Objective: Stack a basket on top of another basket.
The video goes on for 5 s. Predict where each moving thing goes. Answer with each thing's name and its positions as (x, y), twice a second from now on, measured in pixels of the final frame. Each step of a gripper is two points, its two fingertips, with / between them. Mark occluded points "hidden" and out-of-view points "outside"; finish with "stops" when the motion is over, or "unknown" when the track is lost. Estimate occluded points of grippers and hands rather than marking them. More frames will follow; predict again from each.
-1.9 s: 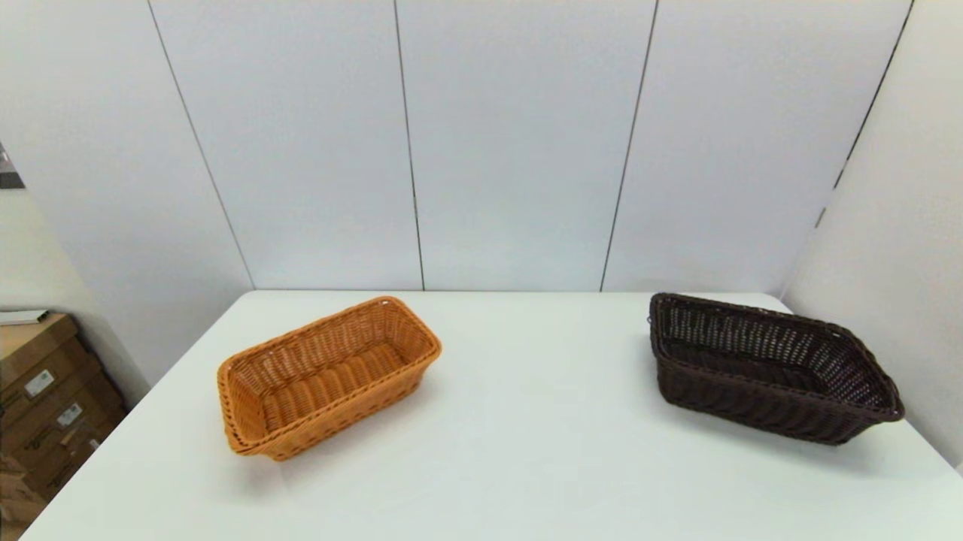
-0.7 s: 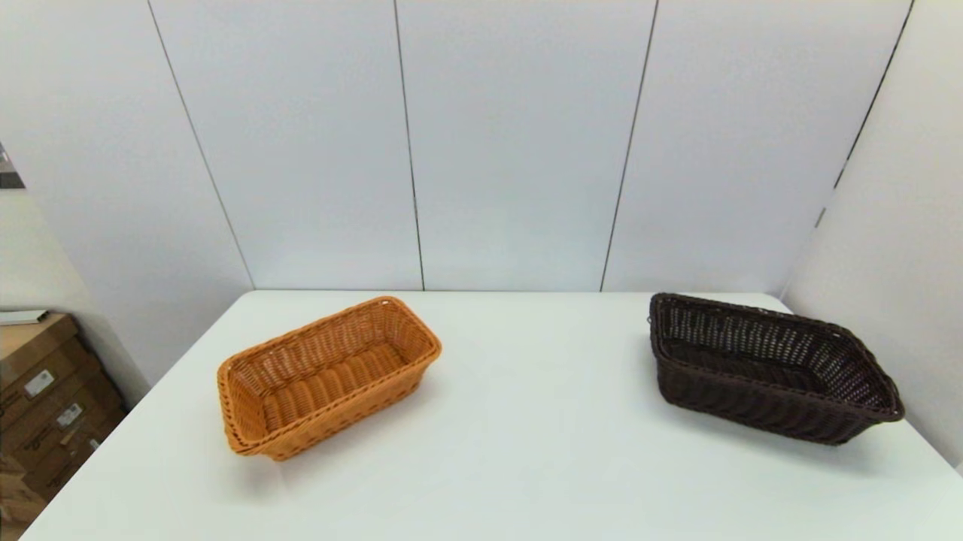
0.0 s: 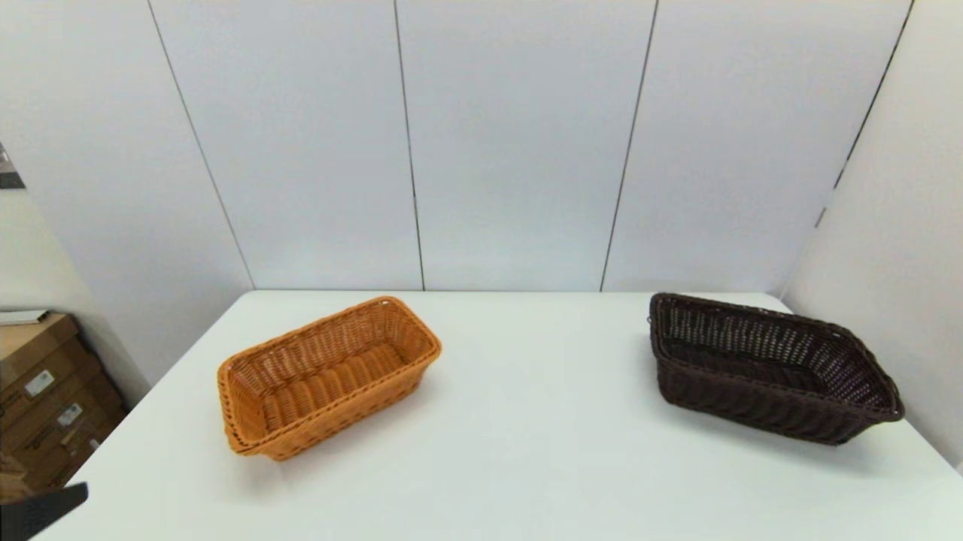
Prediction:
orange wicker basket: (328, 377) (328, 377) (328, 377) (328, 377) (328, 377) (328, 377) (330, 377) (346, 378) (361, 379) (388, 380) (437, 381)
left gripper: (87, 488)/(0, 539) (230, 353)/(137, 409) (277, 358)/(202, 407) (281, 379)/(208, 431) (286, 400)/(215, 454) (288, 404)/(219, 458) (282, 414)/(228, 454) (290, 407)/(249, 436) (297, 401)/(270, 417) (317, 395)/(299, 402) (360, 389)/(342, 394)

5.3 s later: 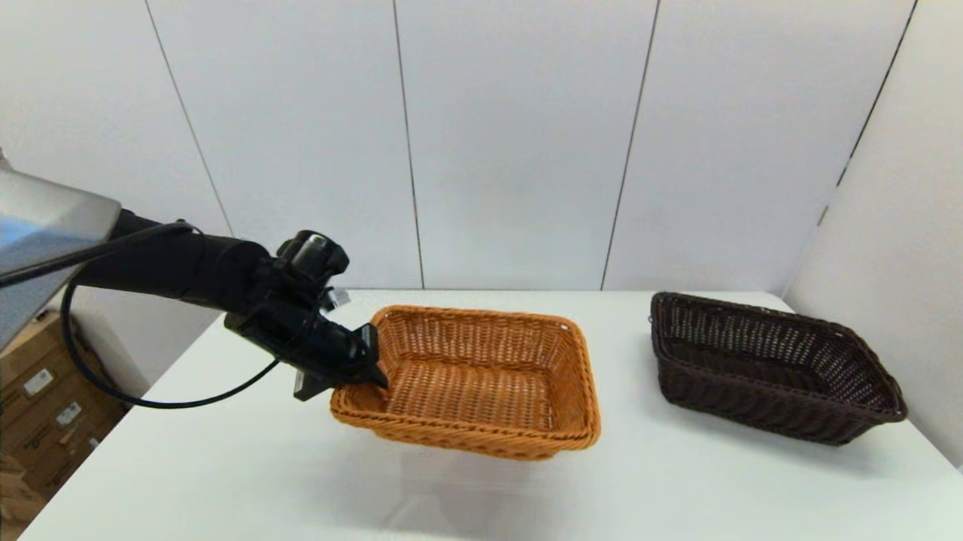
orange wicker basket: (469, 382) (481, 383) (493, 384) (503, 384) stops
left gripper: (388, 385)/(372, 389) (402, 387)/(386, 392) (415, 390)/(401, 395) (426, 392)/(413, 397) (428, 391)/(415, 396) (431, 391)/(417, 395) (435, 386)/(408, 399) (411, 349)/(360, 380) (280, 368)/(218, 407) (59, 497)/(0, 539) outside

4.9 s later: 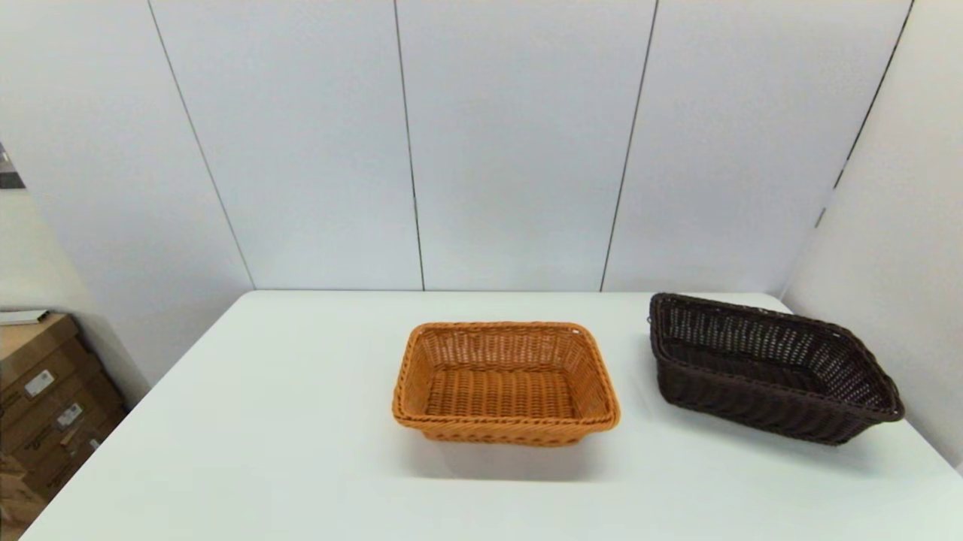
right gripper: outside outside outside outside outside outside outside outside outside (865, 371)/(961, 418) (854, 355)/(952, 395)

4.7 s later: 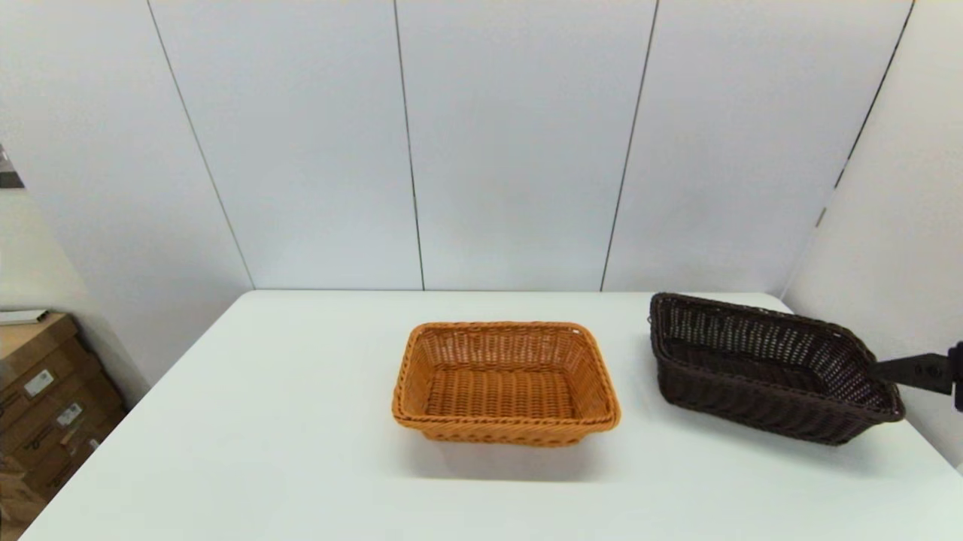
dark brown wicker basket: (772, 368) (772, 368) (772, 368) (772, 368) (772, 368) (772, 368) (772, 368) (772, 368) (771, 364) (780, 360) (789, 354)
right gripper: (865, 371)/(961, 418) (845, 341)/(943, 375) (824, 334)/(918, 361) (830, 346)/(927, 366) (823, 355)/(914, 377) (816, 367)/(899, 390) (813, 375)/(889, 397) (820, 379)/(868, 393) (835, 378)/(857, 385) (850, 372)/(865, 378) (857, 360)/(873, 367)

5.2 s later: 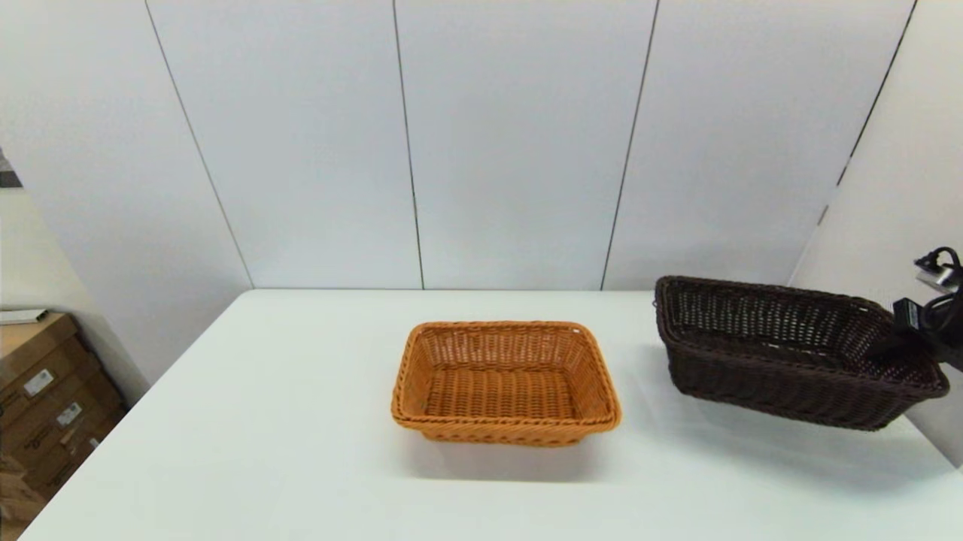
dark brown wicker basket: (793, 352) (766, 344) (738, 337) (704, 332) (640, 337) (584, 339) (555, 338) (533, 336) (510, 334) (508, 340) (506, 345)
right gripper: (859, 355)/(876, 362) (830, 343)/(846, 350) (801, 331)/(817, 339) (766, 321)/(781, 328) (706, 318)/(721, 325) (655, 320)/(670, 326) (629, 321)/(643, 327) (608, 322)/(622, 328) (587, 323)/(600, 329) (583, 327)/(596, 333) (578, 331)/(592, 337)

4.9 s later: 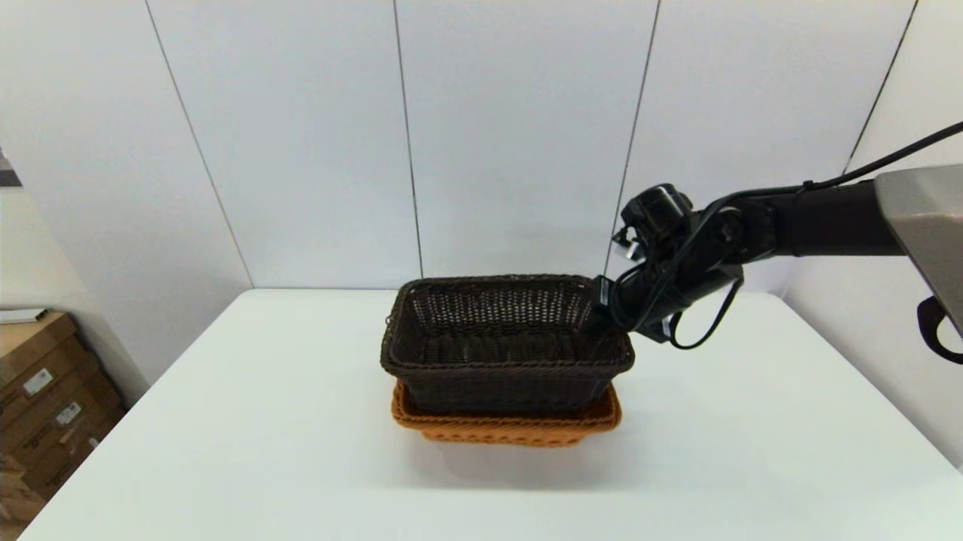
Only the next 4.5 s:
right gripper: (579, 331)/(593, 337) (573, 337)/(587, 343) (575, 340)/(588, 346) (568, 335)/(606, 352) (583, 289)/(630, 312) outside outside outside outside outside

